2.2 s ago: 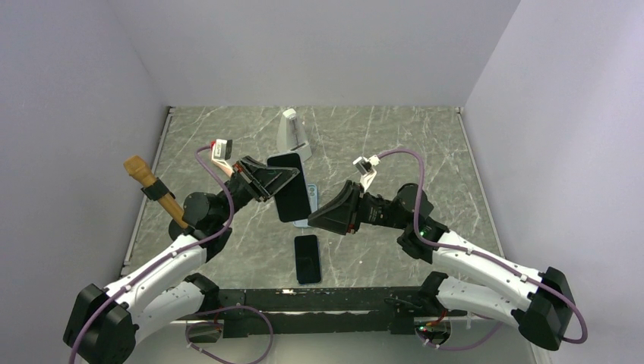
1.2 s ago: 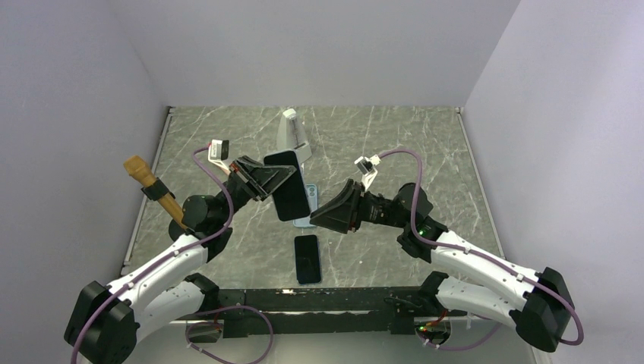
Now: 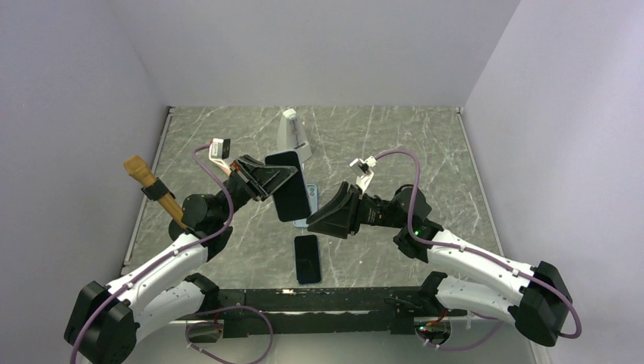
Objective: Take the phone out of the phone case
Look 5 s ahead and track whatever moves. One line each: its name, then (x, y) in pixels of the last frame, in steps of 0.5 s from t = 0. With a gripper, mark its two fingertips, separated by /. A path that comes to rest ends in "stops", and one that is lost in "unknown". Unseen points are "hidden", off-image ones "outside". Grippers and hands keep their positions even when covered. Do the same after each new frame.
black-screened smartphone: (288, 186) (285, 184) (285, 179) (289, 180) (295, 185) (301, 195) (306, 201) (298, 184) stops
clear phone case with white ring: (288, 186) (285, 184) (285, 179) (289, 180) (295, 185) (301, 195) (306, 201) (298, 184) stops
robot's left gripper: (297, 166)/(296, 166) (293, 164)/(292, 165) (293, 159)/(293, 160) (298, 162)/(298, 162) (303, 163)/(304, 164) (317, 185)/(317, 187) (315, 183)/(315, 184) (307, 164)/(307, 164) (301, 161)/(301, 162) (301, 161)/(300, 161) (304, 165)/(304, 165)
robot's right gripper: (308, 226)/(306, 220) (307, 217)/(306, 213) (307, 205)/(305, 205) (307, 205)/(308, 205) (310, 204)/(311, 206) (317, 176)/(314, 176) (324, 199)/(323, 193) (315, 209)/(315, 207) (315, 209)/(316, 207) (312, 208)/(312, 207) (305, 210)/(305, 209)

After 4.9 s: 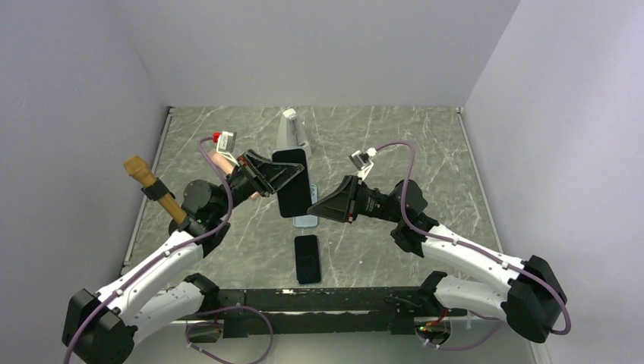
black-screened smartphone: (292, 183) (300, 182) (312, 180) (321, 177) (324, 178) (326, 177) (326, 178) (324, 180) (350, 171) (360, 175) (362, 176)
clear phone case with white ring: (292, 183) (300, 182) (312, 180) (321, 177) (324, 178) (326, 177) (325, 178) (323, 179) (304, 188) (331, 204) (335, 204)
robot's left gripper: (303, 164)/(303, 165) (311, 164)/(311, 164) (306, 172)/(308, 180) (295, 185)/(300, 196) (300, 193)/(303, 206) (310, 201)/(311, 207) (311, 197)/(313, 202) (313, 188)/(314, 188) (293, 201)/(294, 201) (328, 221)/(329, 221) (333, 216)/(334, 215)
robot's right gripper: (307, 210)/(307, 209) (301, 208)/(300, 208) (310, 206)/(310, 206) (321, 203)/(321, 203) (324, 205)/(324, 204) (325, 204)/(325, 204) (325, 205)/(325, 205) (323, 207)/(323, 207) (342, 197)/(342, 197) (353, 200)/(354, 200) (357, 201)/(357, 201)

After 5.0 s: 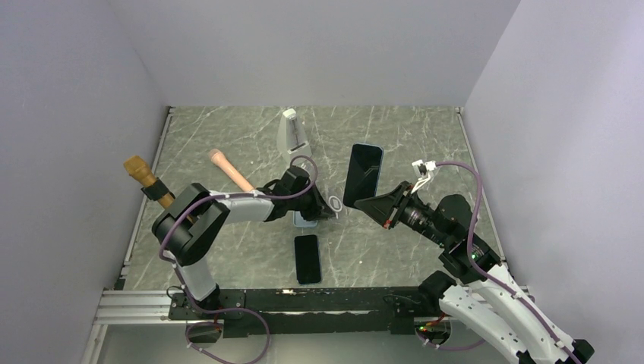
black-screened smartphone: (362, 176) (361, 178) (360, 180) (351, 210) (340, 246) (342, 254) (338, 254) stops
robot's left gripper: (332, 215)/(333, 214) (330, 211)/(330, 210) (324, 212)/(332, 209) (317, 194)/(330, 190) (278, 186)/(296, 186) (261, 192)/(281, 192) (262, 193)/(283, 193) (263, 194)/(283, 194) (263, 195)/(282, 194) (254, 191)/(276, 191) (215, 167)/(245, 168)
robot's right gripper: (357, 201)/(357, 201) (355, 202)/(356, 202) (355, 204)/(356, 204) (360, 221)/(361, 221) (349, 274)/(350, 274) (341, 271)/(342, 272) (338, 271)/(338, 272) (336, 274)/(340, 275) (335, 273)/(346, 278) (336, 258)/(359, 264) (356, 184)/(387, 188)

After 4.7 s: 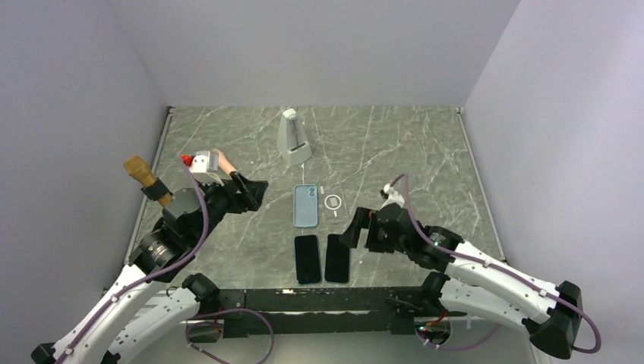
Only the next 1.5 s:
robot's left gripper: (241, 180)/(265, 181) (161, 153)/(199, 152) (93, 155)/(141, 148) (89, 156)/(137, 149)
robot's right gripper: (342, 237)/(367, 241) (387, 137)/(424, 143) (467, 111)/(504, 123) (461, 112)/(499, 122)

